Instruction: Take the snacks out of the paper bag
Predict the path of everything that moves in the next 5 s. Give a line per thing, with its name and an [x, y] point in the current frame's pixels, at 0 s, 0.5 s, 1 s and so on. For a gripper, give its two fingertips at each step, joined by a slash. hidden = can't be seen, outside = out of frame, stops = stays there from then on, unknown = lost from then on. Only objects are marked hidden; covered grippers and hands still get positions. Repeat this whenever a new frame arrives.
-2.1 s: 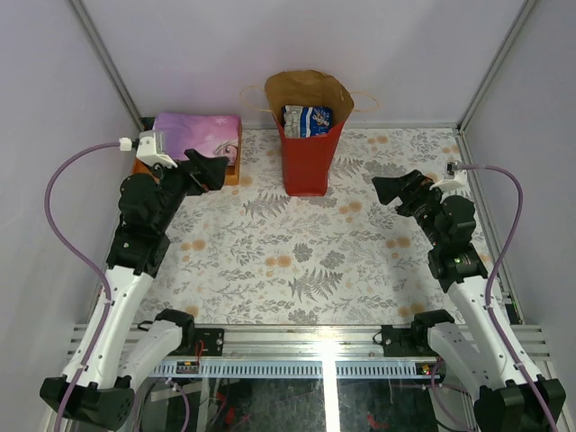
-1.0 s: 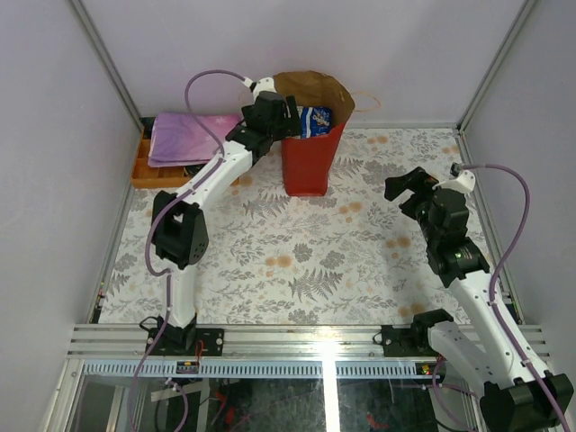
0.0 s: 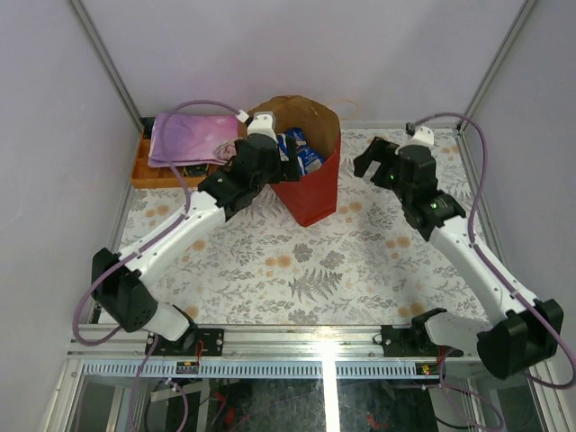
red paper bag: [300, 157] [300, 157] [300, 157] [300, 157] [301, 157] [304, 163] [307, 175] [311, 185] stops
blue Doritos bag: [296, 157] [296, 157] [296, 157] [296, 157] [297, 157] [297, 164] [298, 176] [299, 187] [298, 190] stops
robot's left gripper: [267, 165]/[298, 164] [221, 129]/[256, 120] [226, 141]/[259, 135] [235, 148]/[258, 145] [254, 147]/[254, 147] [287, 143]/[287, 143] [281, 172]/[305, 170] [234, 187]/[262, 177] [210, 187]/[236, 172] [239, 212]/[247, 206] [257, 187]/[260, 185]
robot's right gripper: [356, 159]/[385, 168] [324, 106]/[352, 108] [323, 119]/[347, 118] [323, 124]/[339, 122] [327, 125]/[327, 125] [347, 119]/[347, 119] [327, 135]/[327, 135] [294, 178]/[299, 174] [265, 203]/[282, 178] [254, 111]/[259, 107] [256, 161]/[258, 160]

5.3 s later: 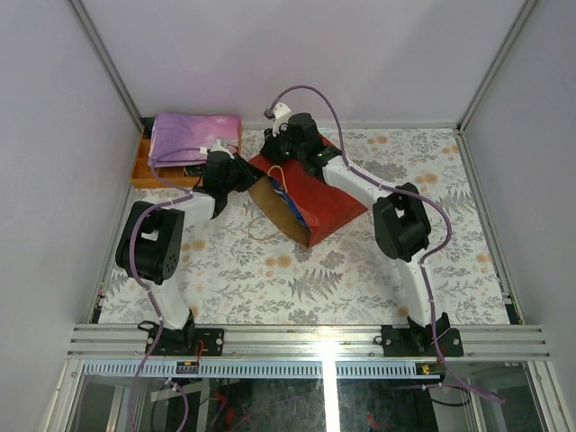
red paper bag: [310, 187] [308, 187] [307, 186] [309, 187] [309, 188] [311, 187] [311, 186] [311, 186] [312, 186] [316, 182] [328, 172]
robot's left gripper: [263, 174]/[264, 172] [258, 167]/[260, 166] [249, 185]/[252, 183] [241, 187]/[245, 183] [227, 194]/[250, 184] [226, 180]/[250, 176] [220, 190]/[235, 185] [233, 228]/[255, 221] [239, 227]/[260, 218] [253, 218]/[273, 209] [277, 202]/[295, 193]
robot's right gripper: [262, 152]/[264, 150] [306, 138]/[307, 138] [273, 157]/[274, 156] [258, 174]/[264, 169] [274, 150]/[299, 128] [265, 200]/[283, 174] [277, 187]/[277, 187] [275, 199]/[293, 175] [278, 199]/[289, 181] [295, 174]/[295, 174] [308, 162]/[308, 162]

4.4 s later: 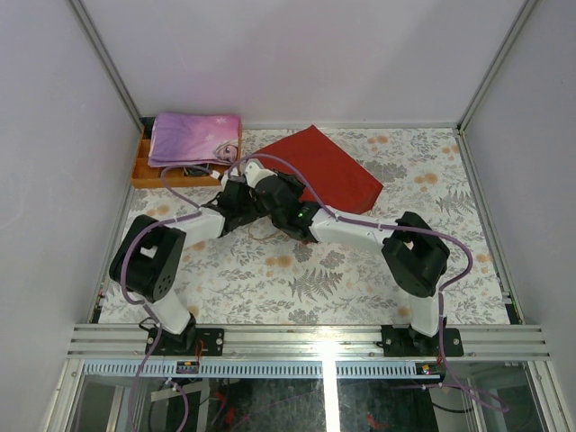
red paper bag: [314, 184] [326, 173] [341, 166] [344, 167] [343, 168] stops
blue Doritos bag: hidden hidden hidden [327, 185] [326, 185] [325, 184] [323, 184] [322, 184] [317, 187] [301, 195] [241, 213]
robot's left gripper: [249, 219]/[270, 210] [273, 205]/[292, 196] [297, 198]/[315, 190] [317, 207]/[334, 197] [319, 195]/[334, 186] [291, 216]/[313, 207] [296, 202]/[318, 195] [311, 202]/[332, 196] [323, 199]/[323, 199] [299, 201]/[299, 201] [234, 219]/[234, 219]
robot's right gripper: [292, 177]/[294, 176] [305, 165]/[305, 165] [329, 158]/[329, 158] [325, 165]/[325, 165] [326, 162]/[326, 162] [326, 160]/[326, 159] stops

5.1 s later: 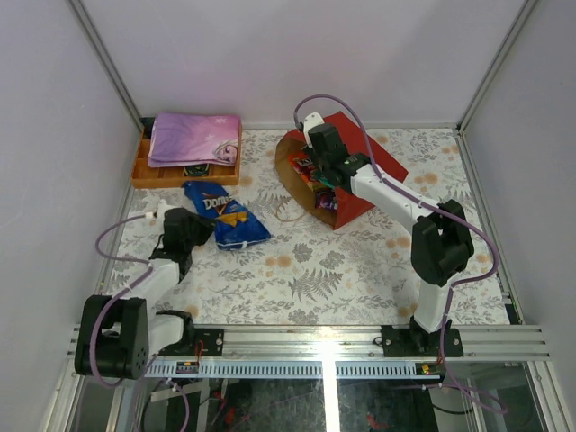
blue Doritos bag: [226, 217] [196, 226] [200, 226] [205, 225] [202, 223] [190, 219] [183, 219] [171, 219] stops
robot's left gripper: [218, 220]/[218, 220] [181, 242]/[183, 217] [202, 231]/[219, 208] [212, 223]/[239, 209] [220, 235]/[244, 220] [201, 224]/[212, 198] [190, 225]/[190, 197] [167, 222]/[163, 194] [207, 215]/[229, 195] [203, 212]/[225, 210] [210, 213]/[224, 215]
robot's right gripper: [327, 157]/[327, 157] [326, 159]/[326, 159] [325, 160]/[325, 160] [325, 163]/[325, 163] [326, 165]/[326, 165] [326, 165]/[326, 165] [325, 166]/[325, 166] [324, 167]/[324, 167] stops

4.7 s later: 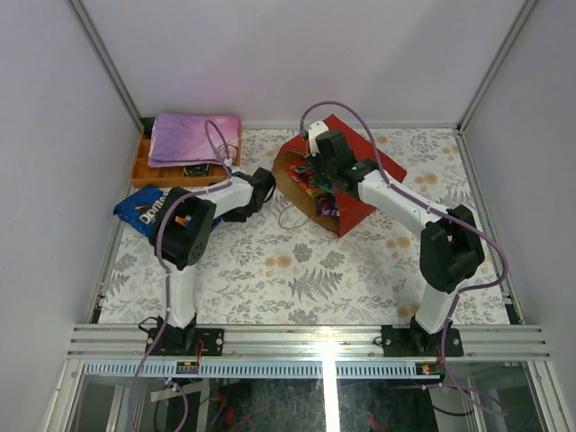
blue Doritos bag: [168, 218] [168, 218] [170, 217] [193, 209] [214, 200] stops
robot's left gripper: [205, 217]/[224, 219] [212, 215]/[221, 216] [218, 216]/[218, 216] [213, 178]/[213, 178] [201, 188]/[227, 174] [183, 231]/[196, 206] [166, 235]/[174, 209] [166, 213]/[174, 183] [169, 214]/[176, 188] [168, 215]/[178, 202] [169, 209]/[175, 202]

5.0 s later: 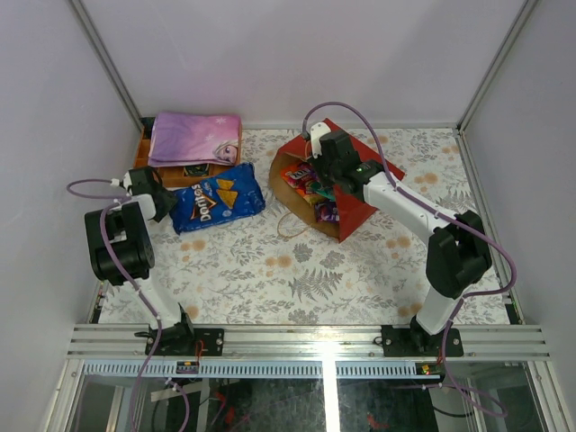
blue Doritos bag: [217, 199] [199, 203] [190, 205] [187, 207] [191, 212] [189, 213] [187, 213] [181, 214] [176, 216] stops
robot's left gripper: [168, 211]/[175, 202] [162, 203]/[162, 203] [126, 202]/[140, 178] [207, 180]/[215, 172] [224, 205]/[234, 196] [188, 200]/[209, 180] [168, 219]/[184, 197] [153, 222]/[168, 199] [212, 184]/[236, 168] [218, 206]/[244, 195] [245, 210]/[270, 201]

